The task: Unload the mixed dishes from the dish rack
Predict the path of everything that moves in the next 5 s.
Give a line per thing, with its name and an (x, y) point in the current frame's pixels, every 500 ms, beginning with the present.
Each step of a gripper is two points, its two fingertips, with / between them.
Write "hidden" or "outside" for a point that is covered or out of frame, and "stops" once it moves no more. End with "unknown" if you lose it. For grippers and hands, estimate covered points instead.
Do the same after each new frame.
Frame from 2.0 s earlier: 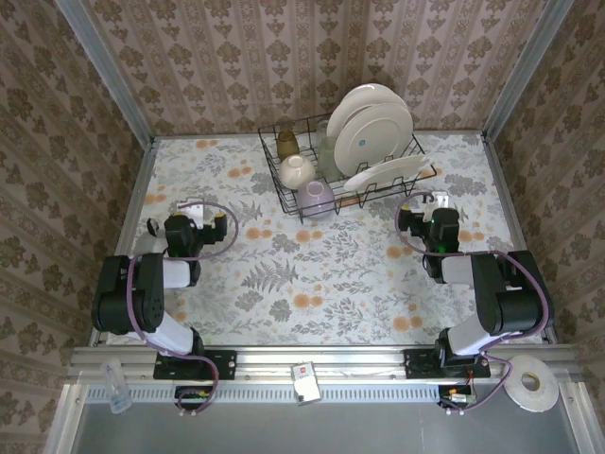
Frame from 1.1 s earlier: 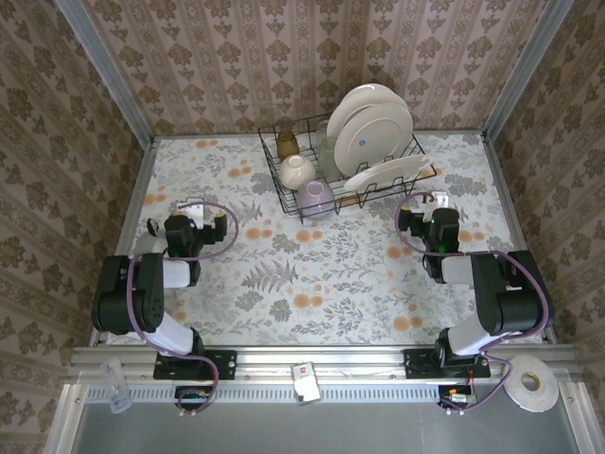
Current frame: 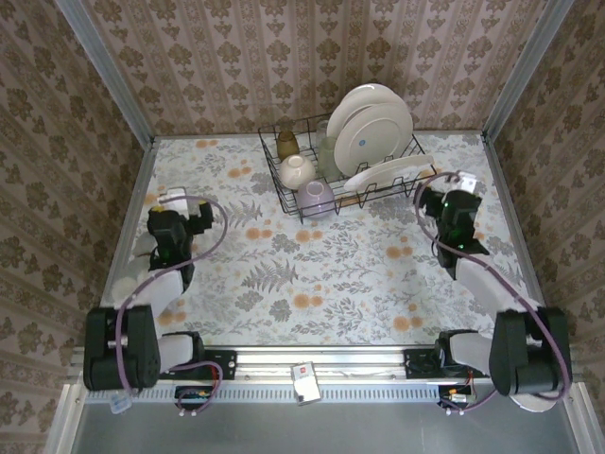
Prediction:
black wire dish rack: (344, 165) (344, 165) (344, 165) (344, 165) (344, 165) (345, 166) (349, 179) (342, 201) (338, 212) (346, 204) (354, 201)
green striped plate: (387, 173) (387, 173) (387, 173) (387, 173) (387, 173) (390, 173) (402, 178) (403, 187) (400, 188) (404, 176) (407, 169)
pink, blue and red plate: (373, 140) (373, 140) (373, 140) (373, 140) (373, 140) (374, 141) (377, 147) (360, 165) (355, 172) (358, 166) (362, 162)
multicolour squiggle plate: (369, 127) (369, 127) (369, 127) (369, 127) (369, 127) (369, 128) (367, 134) (343, 153) (336, 165) (338, 160) (340, 158)
white plate: (364, 117) (364, 117) (364, 117) (364, 117) (364, 117) (364, 117) (360, 123) (332, 142) (317, 155) stops
cream bowl: (297, 172) (297, 172) (297, 172) (297, 172) (297, 172) (298, 173) (304, 193) (301, 231) (317, 253) (330, 249) (340, 247)
purple bowl: (315, 199) (315, 199) (315, 199) (315, 199) (315, 199) (317, 200) (330, 216) (339, 247) (360, 260) (375, 252) (386, 246)
amber glass: (287, 146) (287, 146) (287, 146) (287, 146) (287, 146) (287, 147) (287, 167) (275, 211) (283, 241) (295, 241) (304, 241)
pale green tumbler: (330, 159) (330, 159) (330, 159) (330, 159) (330, 159) (331, 160) (336, 172) (328, 200) (333, 215) (341, 210) (348, 207)
clear glass: (324, 137) (324, 137) (324, 137) (324, 137) (324, 137) (324, 138) (321, 152) (302, 183) (299, 203) (306, 203) (310, 203)
robot's left gripper: (165, 205)/(200, 201) (141, 209)/(171, 188) (193, 215)/(225, 203) (217, 214)/(246, 207) (218, 212)/(247, 207) (217, 211)/(246, 206) (217, 212)/(246, 207) (229, 203)/(257, 201) (253, 211)/(276, 212) (278, 219)/(296, 219) (273, 217)/(299, 216)
robot's right gripper: (427, 185)/(462, 193) (450, 180)/(467, 210) (374, 199)/(388, 222) (325, 193)/(337, 210) (321, 200)/(327, 210) (326, 204)/(327, 205) (346, 223)/(346, 223) (360, 250)/(361, 250) (389, 254)/(390, 254) (404, 237)/(405, 237) (423, 214)/(439, 223)

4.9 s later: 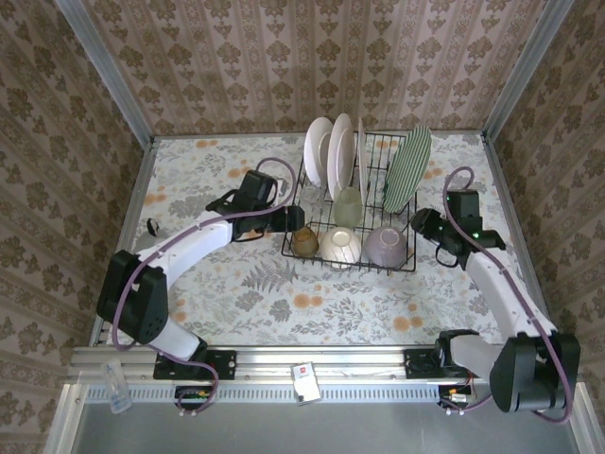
green striped plate: (407, 169) (407, 169) (407, 169) (407, 169) (415, 157) (429, 139) (390, 137) (355, 144) (341, 147) (316, 152) (278, 162)
robot's left gripper: (279, 220)/(300, 220) (256, 204)/(284, 201) (258, 210)/(283, 206) (260, 207)/(284, 203) (263, 206)/(287, 202) (279, 199)/(297, 198) (295, 178)/(299, 171) (297, 162)/(296, 158) (297, 158)/(297, 157) (288, 157)/(287, 157) (237, 145)/(237, 144)
robot's right gripper: (418, 220)/(432, 229) (424, 174)/(447, 188) (422, 158)/(435, 165) (427, 161)/(428, 162) (433, 156)/(434, 157) (457, 142)/(458, 143) (434, 141)/(435, 141) (402, 151)/(402, 152) (390, 152)/(390, 153) (383, 147)/(385, 150) (381, 154)/(402, 165)

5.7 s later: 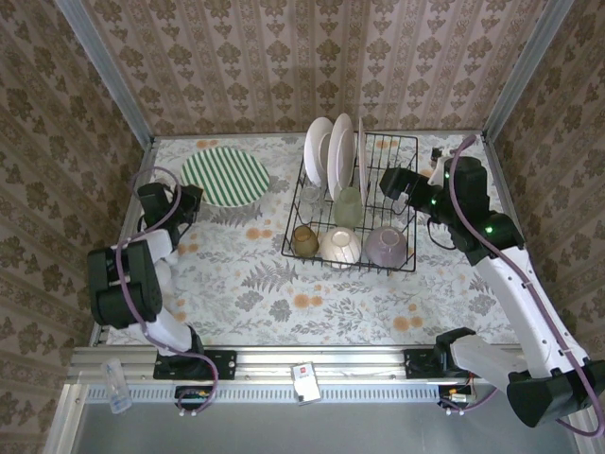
robot's left gripper: (201, 190)/(201, 189) (210, 192)/(210, 191) (210, 193)/(211, 185) (205, 201)/(209, 182) (187, 207)/(194, 180) (175, 183)/(193, 159) (228, 202)/(246, 198) (248, 203)/(264, 209) stops
robot's right gripper: (386, 177)/(416, 188) (383, 186)/(415, 197) (375, 188)/(408, 198) (372, 184)/(405, 193) (367, 174)/(401, 183) (356, 161)/(385, 167) (358, 153)/(376, 156) (358, 157)/(368, 158) (367, 158)/(369, 158) (372, 157)/(373, 157) (384, 148)/(385, 148)

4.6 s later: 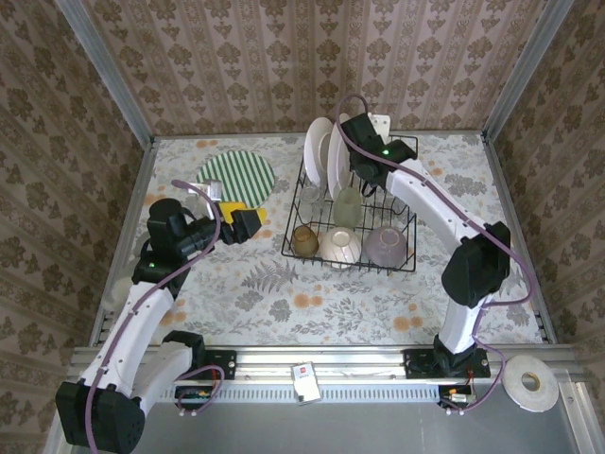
pink, blue and red plate: (363, 161) (374, 156) (380, 151) (367, 150) (353, 149) (340, 149) (329, 151) (320, 147) (282, 136) (220, 138) (227, 167)
robot's left gripper: (245, 205)/(264, 211) (244, 205)/(263, 210) (244, 205)/(264, 207) (247, 189)/(261, 187) (257, 179)/(262, 174) (274, 169)/(275, 167) (281, 164)/(281, 162) (278, 160)/(278, 160) (240, 148)/(240, 148) (187, 162)/(187, 162) (198, 186)/(198, 186)
robot's right gripper: (374, 155)/(375, 155) (385, 149)/(387, 149) (404, 144)/(405, 144) (424, 151)/(424, 151) (408, 154)/(408, 154) (384, 160)/(384, 161) (376, 160)/(376, 160) (372, 159)/(372, 159) (368, 163)/(380, 176) (379, 175)/(399, 189) (378, 181)/(399, 195)

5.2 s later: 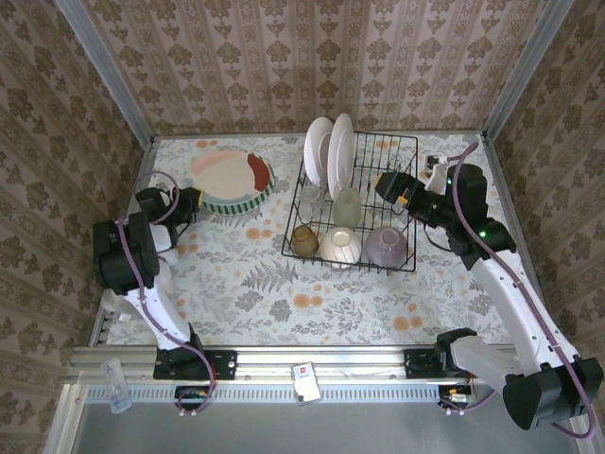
cream bowl: (340, 247) (340, 247) (340, 247) (340, 247) (340, 247) (340, 247) (340, 247) (340, 247) (344, 251) (356, 255) (359, 255)
purple bowl: (386, 246) (386, 246) (386, 246) (386, 246) (386, 246) (386, 246) (386, 246) (385, 246) (389, 247) (399, 249) (402, 249)
amber glass: (304, 241) (304, 241) (304, 241) (304, 241) (304, 241) (304, 241) (304, 241) (304, 241) (307, 247) (321, 257) (324, 259)
pale green tumbler: (348, 207) (348, 207) (348, 207) (348, 207) (348, 207) (348, 207) (348, 207) (347, 207) (348, 210) (355, 214) (357, 215)
clear glass: (310, 203) (310, 203) (310, 203) (310, 203) (310, 203) (310, 203) (310, 203) (310, 203) (311, 208) (319, 214) (320, 216)
robot's left gripper: (201, 191)/(201, 191) (207, 189)/(207, 189) (206, 193)/(206, 187) (207, 200)/(211, 182) (199, 204)/(210, 179) (216, 192)/(242, 176) (276, 214)/(294, 215) (291, 219)/(291, 219) (291, 226)/(292, 226) (304, 238)/(313, 238) (263, 227)/(296, 223)
robot's right gripper: (377, 181)/(399, 195) (376, 183)/(398, 195) (376, 185)/(398, 198) (376, 187)/(398, 199) (377, 187)/(399, 199) (379, 191)/(404, 203) (379, 192)/(405, 203) (378, 192)/(404, 204) (369, 186)/(398, 196) (346, 176)/(380, 179) (331, 168)/(360, 168)

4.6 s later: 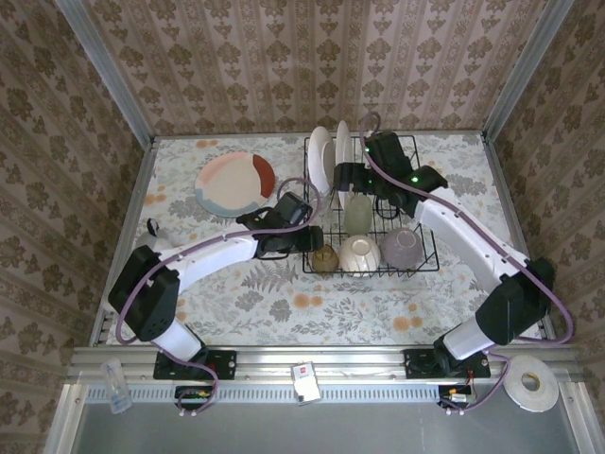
multicolour squiggle plate: (344, 165) (344, 165) (344, 165) (344, 165) (344, 161) (345, 157) (353, 153) (374, 147) (382, 155) (356, 174) (344, 176)
robot's left gripper: (298, 242)/(318, 241) (254, 226)/(287, 220) (239, 230)/(270, 222) (240, 223)/(268, 218) (238, 218)/(263, 215) (240, 219)/(265, 216) (240, 220)/(265, 216) (241, 218)/(266, 213) (262, 199)/(280, 196) (283, 183)/(290, 179) (290, 178)/(293, 175)
robot's right gripper: (342, 176)/(374, 177) (330, 166)/(357, 166) (337, 161)/(348, 161) (348, 159)/(350, 159) (350, 157)/(351, 157) (353, 148)/(354, 148) (360, 136)/(361, 136) (377, 137)/(378, 137) (427, 161)/(428, 161) (400, 176)/(400, 177) (392, 178)/(393, 178)

